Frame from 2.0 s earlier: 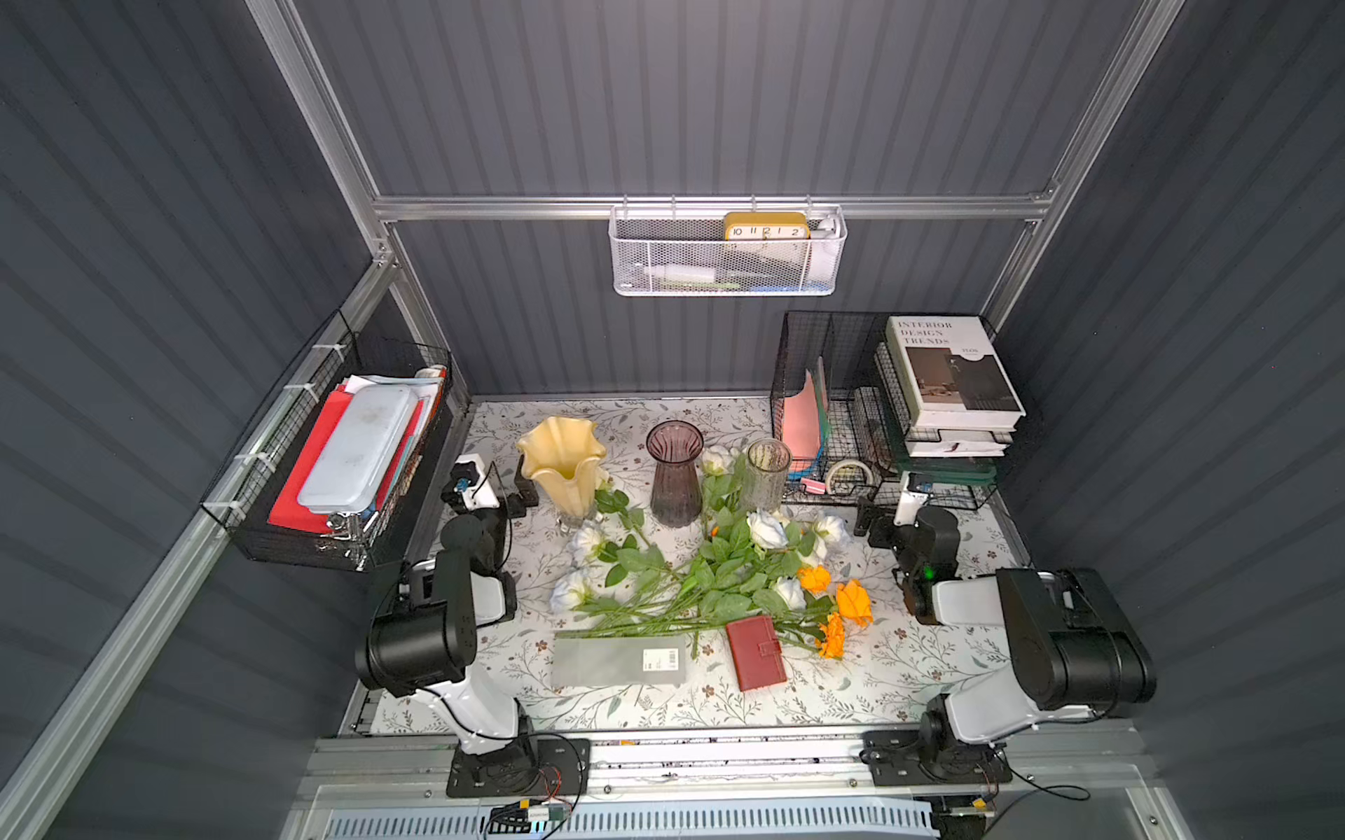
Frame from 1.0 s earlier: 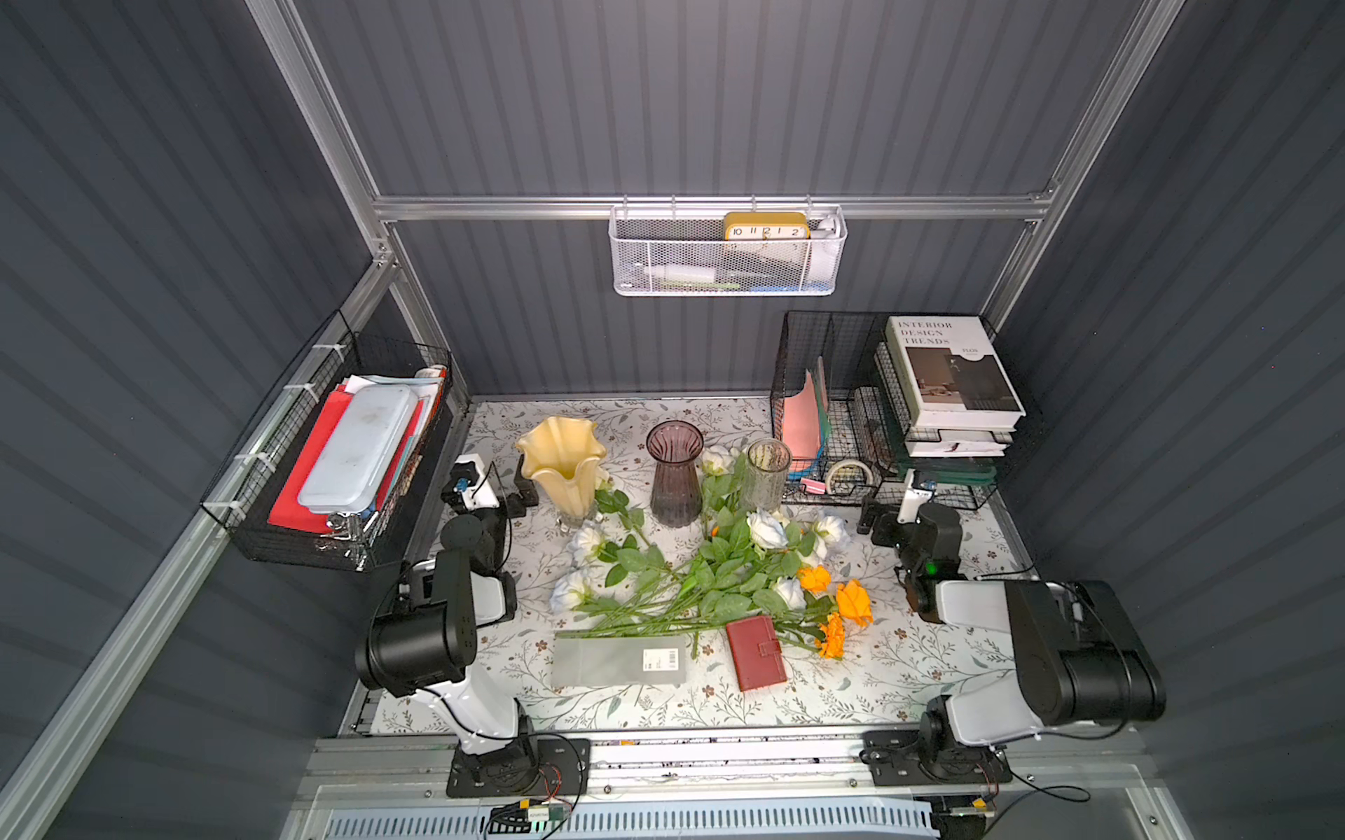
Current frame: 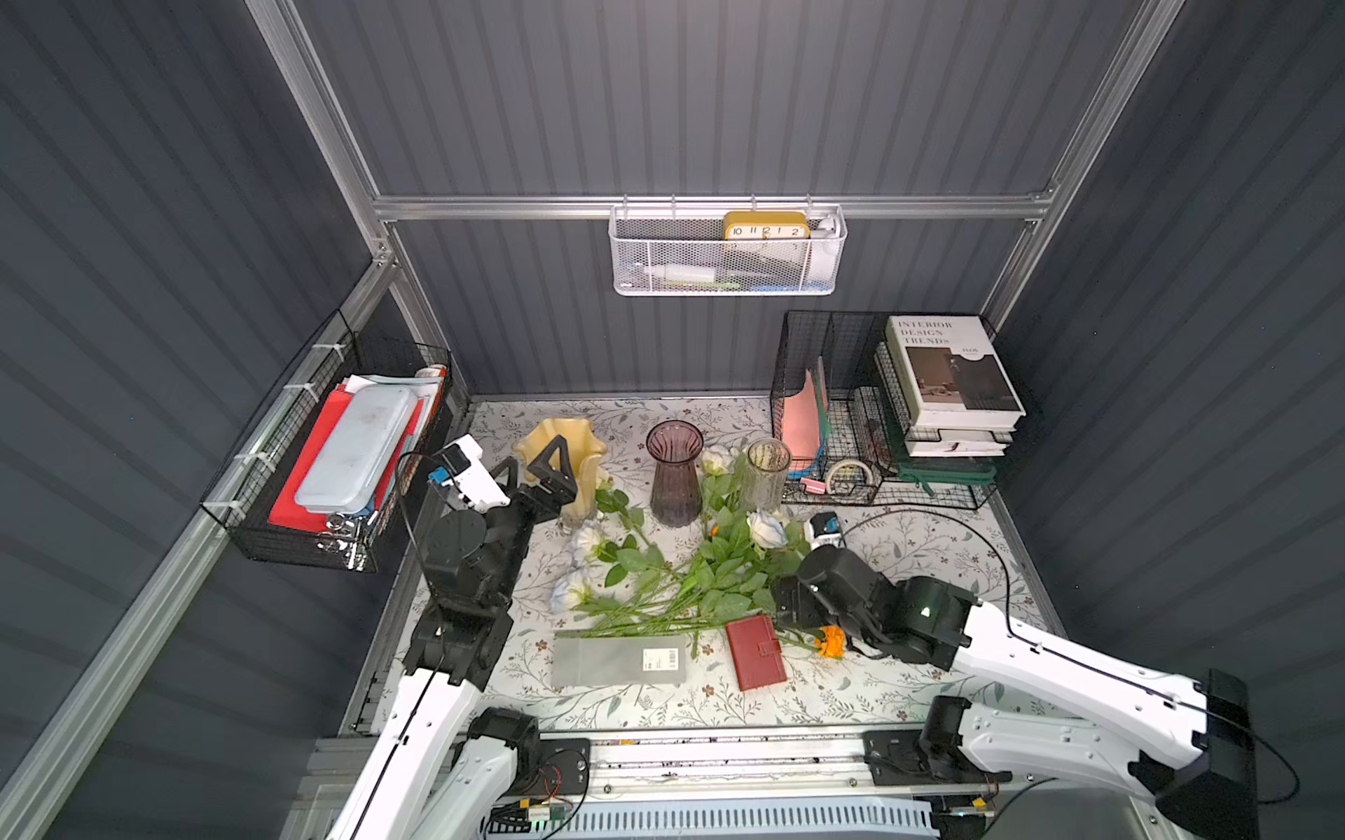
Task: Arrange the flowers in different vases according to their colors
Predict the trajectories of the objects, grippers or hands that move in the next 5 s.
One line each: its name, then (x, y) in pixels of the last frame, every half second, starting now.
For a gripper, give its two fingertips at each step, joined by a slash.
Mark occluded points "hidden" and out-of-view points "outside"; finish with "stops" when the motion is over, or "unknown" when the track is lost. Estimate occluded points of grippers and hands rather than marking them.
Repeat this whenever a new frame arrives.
flat grey box: (620, 659) (620, 659) hidden (620, 659) (620, 659) hidden hidden (575, 681) (564, 685) (561, 685) hidden
robot's left gripper: (512, 458)/(558, 440) (667, 523)/(716, 514) (739, 631)/(782, 617) (702, 653)/(727, 636) (700, 643)/(714, 632) (668, 652)/(678, 642) (668, 637)/(686, 619) (701, 694)/(713, 681) (662, 696)/(662, 696) (644, 671)/(644, 671) (644, 658)/(644, 658)
robot's right gripper: (772, 587)/(826, 579) (779, 639)/(836, 635) (787, 670)/(845, 664) (785, 672)/(843, 669) (771, 671)/(828, 666) (753, 669)/(808, 661) (734, 672)/(789, 662) (738, 676)/(792, 667) (739, 674)/(792, 665) (740, 673)/(793, 664) (753, 671)/(788, 665)

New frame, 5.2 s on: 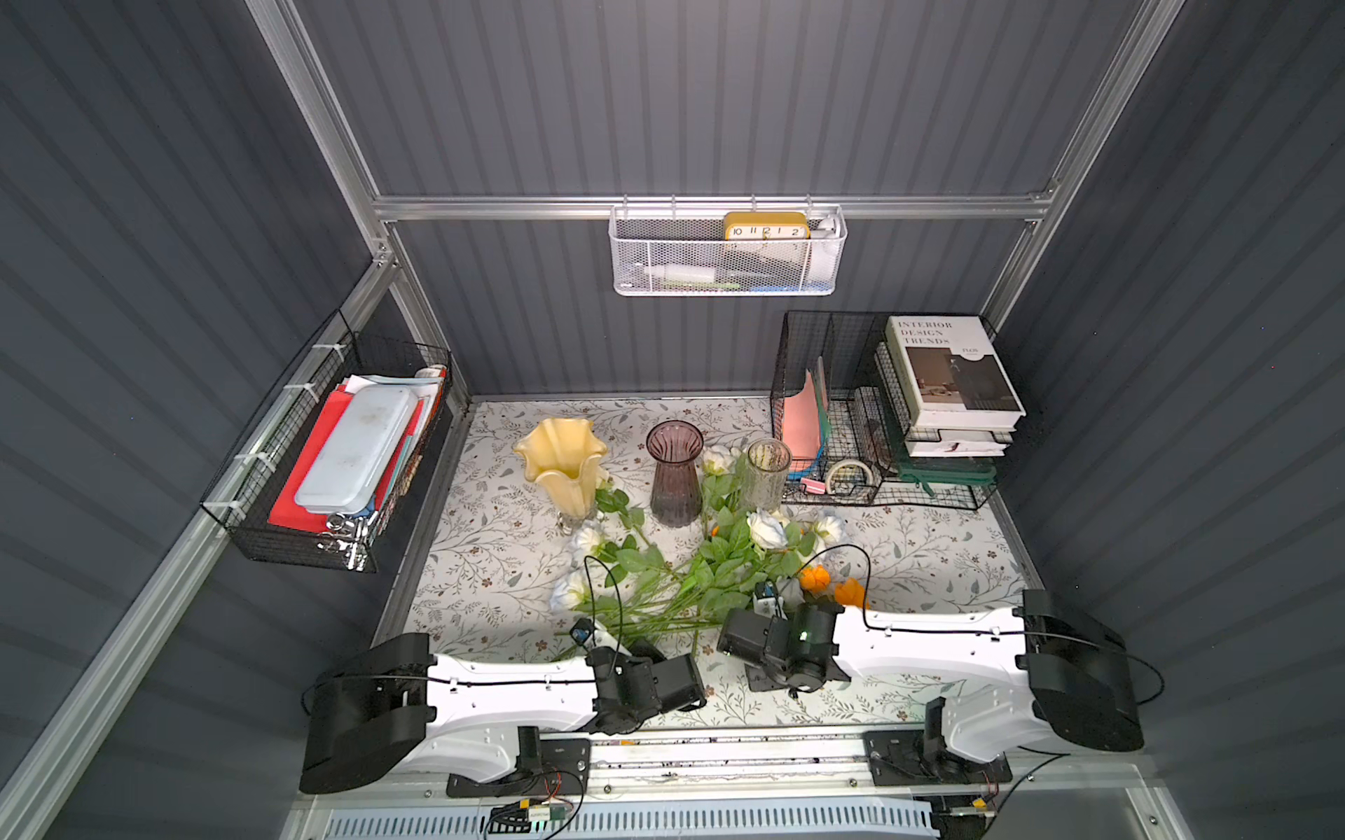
flat grey box: hidden hidden hidden (559, 687) (559, 687) hidden hidden hidden (496, 691) stops
robot's left gripper: (642, 654)/(642, 654) (639, 638)/(641, 636) (628, 607)/(638, 584) (600, 570)/(613, 536) (599, 559)/(622, 526) (589, 560)/(610, 528) (578, 556)/(598, 521) (612, 540)/(646, 510) (667, 515)/(705, 502) (665, 529)/(698, 519) (673, 541)/(700, 536)
robot's right gripper: (761, 667)/(774, 664) (837, 615)/(840, 615) (887, 566)/(940, 597) (721, 662)/(751, 655) (637, 699)/(639, 699) (583, 690)/(584, 690) (587, 659)/(588, 659) (675, 622)/(690, 624) (781, 613)/(800, 616) (751, 621)/(769, 621) (767, 605)/(784, 606)

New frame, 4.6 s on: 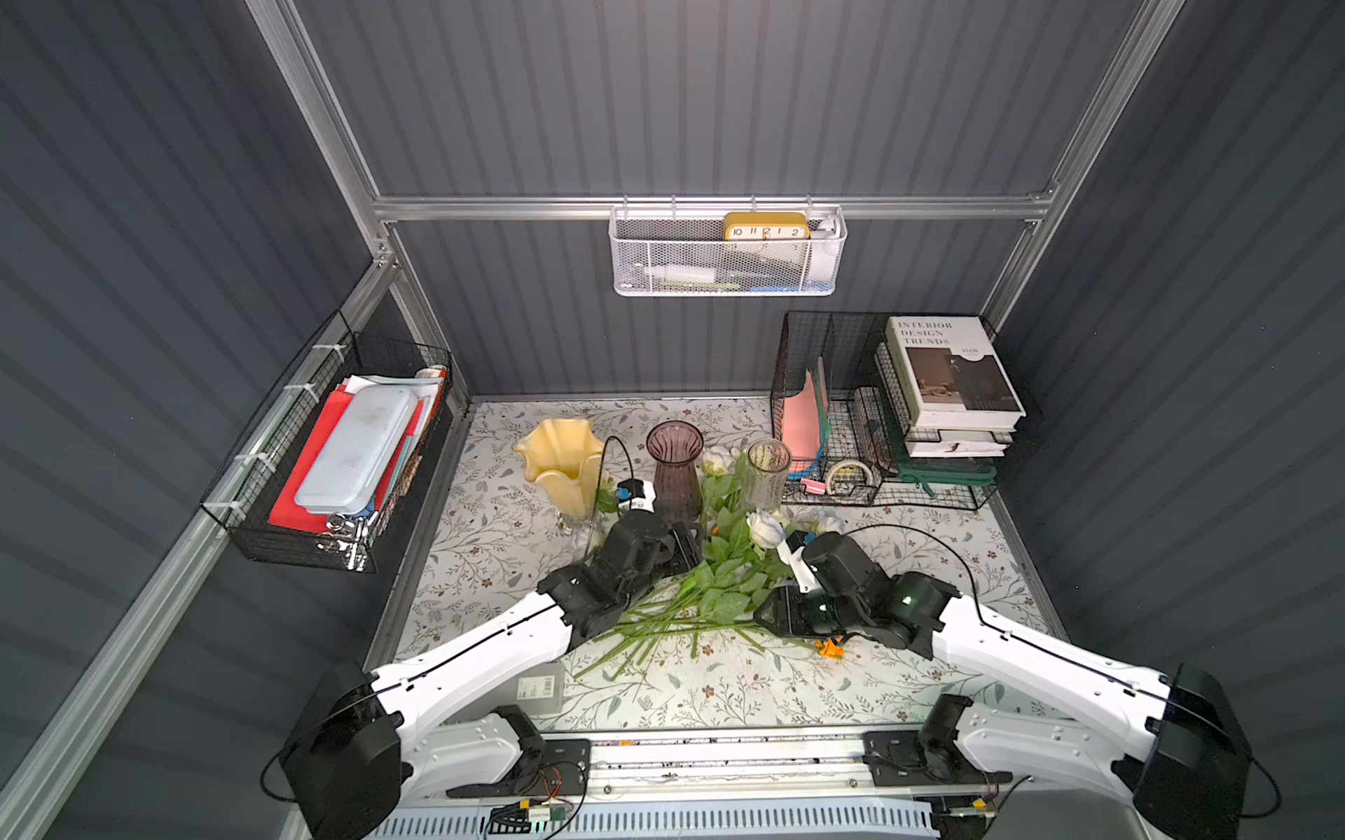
orange rose: (744, 615) (744, 615) (744, 615) (744, 615) (744, 615) (744, 615) (744, 615) (722, 604) (694, 590) stops
robot's left gripper: (669, 534)/(697, 526) (675, 540)/(701, 536) (673, 546)/(697, 545) (665, 551)/(686, 551) (669, 561)/(688, 563) (664, 556)/(692, 558) (665, 565)/(687, 567) (682, 558)/(688, 559) (687, 542)/(691, 543) (681, 519)/(685, 520) (688, 469)/(692, 470)

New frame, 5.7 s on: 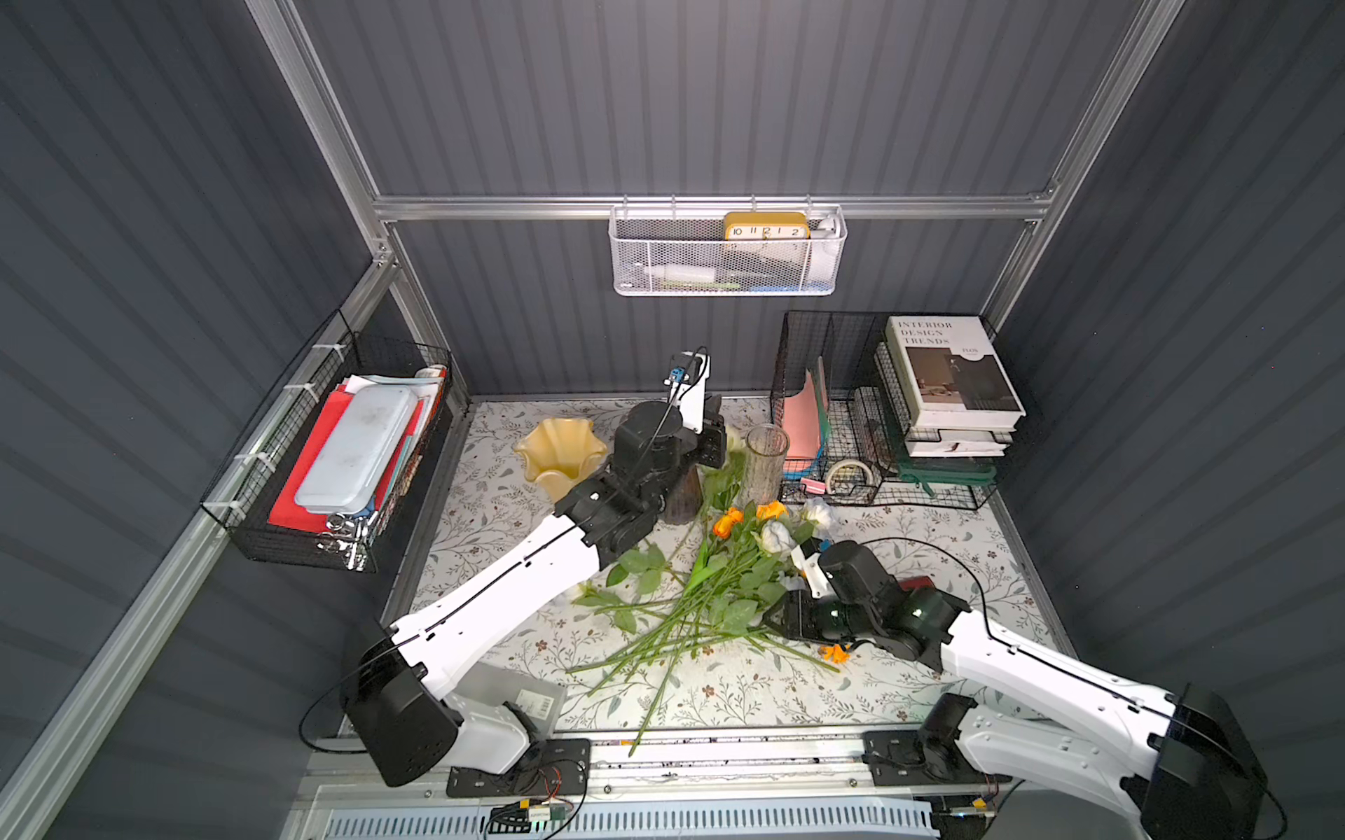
yellow-orange rose: (710, 605) (710, 605) (710, 605) (710, 605) (710, 605) (710, 605) (710, 605) (712, 604) (722, 603) (721, 592) (719, 535)
robot's left gripper: (710, 395)/(716, 397) (730, 376)/(760, 387) (718, 482)/(743, 487) (697, 517)/(725, 520) (703, 556)/(723, 559) (700, 601)/(722, 602) (697, 617)/(714, 617) (686, 614)/(703, 614) (697, 612)/(703, 612) (708, 583)/(711, 583) (709, 527)/(711, 527)

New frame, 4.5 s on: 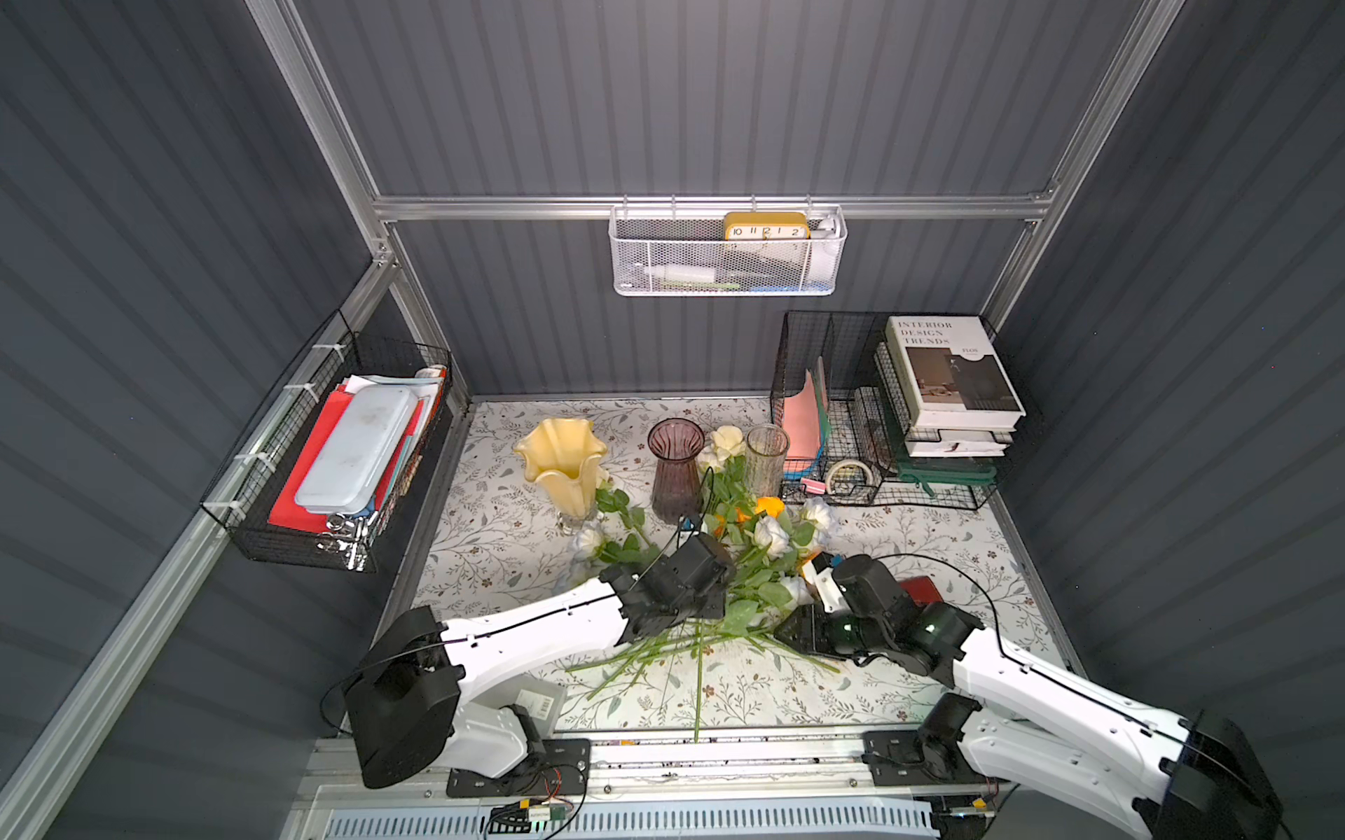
yellow-orange rose: (721, 592) (719, 535) (731, 395) (765, 284) (790, 268) (789, 308) (794, 383) stops
robot's left gripper: (708, 583)/(711, 583) (709, 527)/(711, 527) (724, 437)/(727, 438) (754, 335)/(757, 336) (771, 317)/(773, 317) (774, 343)/(777, 343) (732, 386)/(776, 398) (674, 390)/(720, 393) (706, 510)/(729, 514) (706, 528)/(724, 531) (691, 543)/(707, 544)

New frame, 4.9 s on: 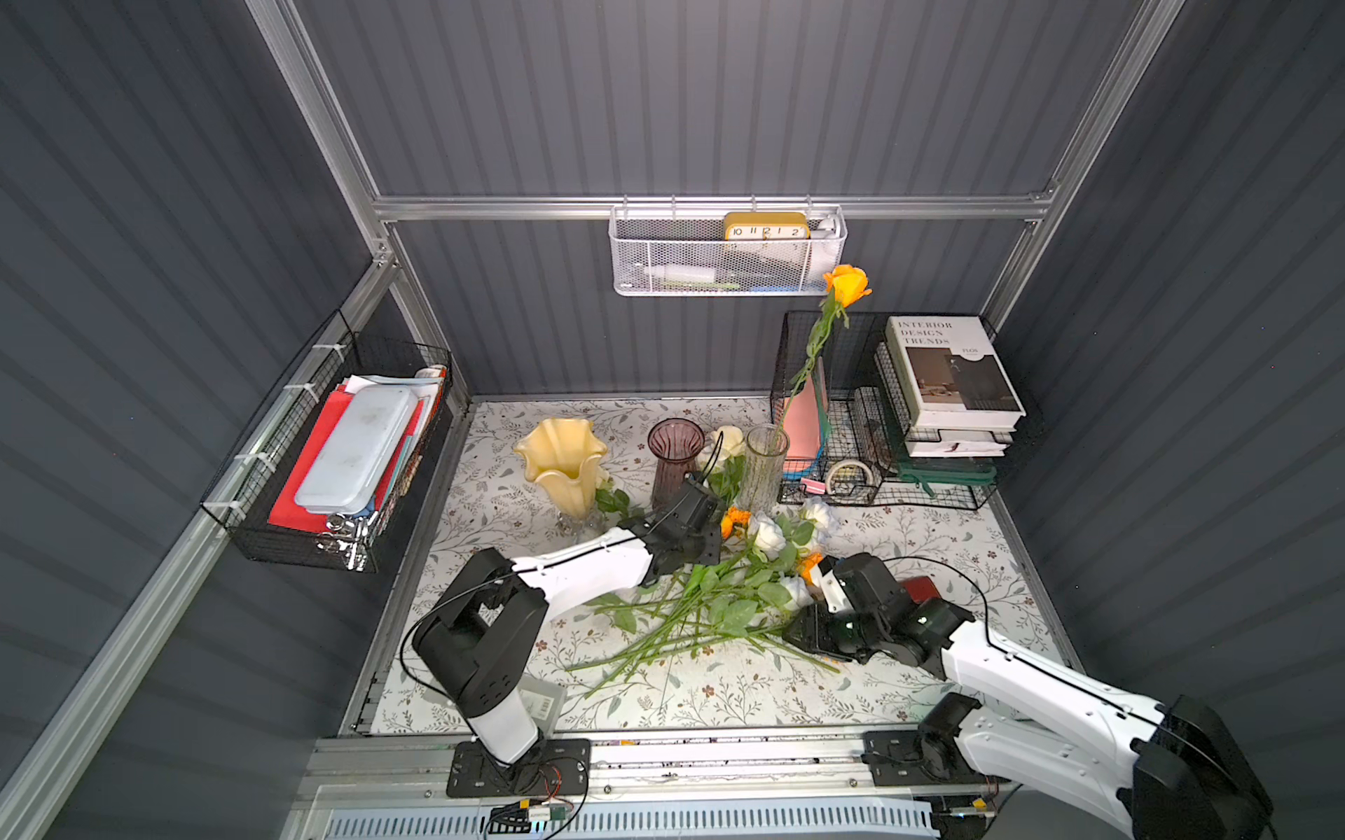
cream rose: (712, 529) (712, 529) (712, 529) (712, 529) (714, 529) (711, 524) (704, 499) (710, 459) (697, 398) (643, 306) (653, 313)
robot's left gripper: (698, 537)/(714, 538) (678, 570)/(686, 571) (675, 567)/(694, 567) (670, 559)/(687, 559) (678, 555)/(689, 555) (690, 548)/(691, 548) (691, 527)/(692, 527) (706, 498)/(707, 499) (688, 447)/(689, 447) (647, 366)/(648, 366) (653, 360)/(654, 360)

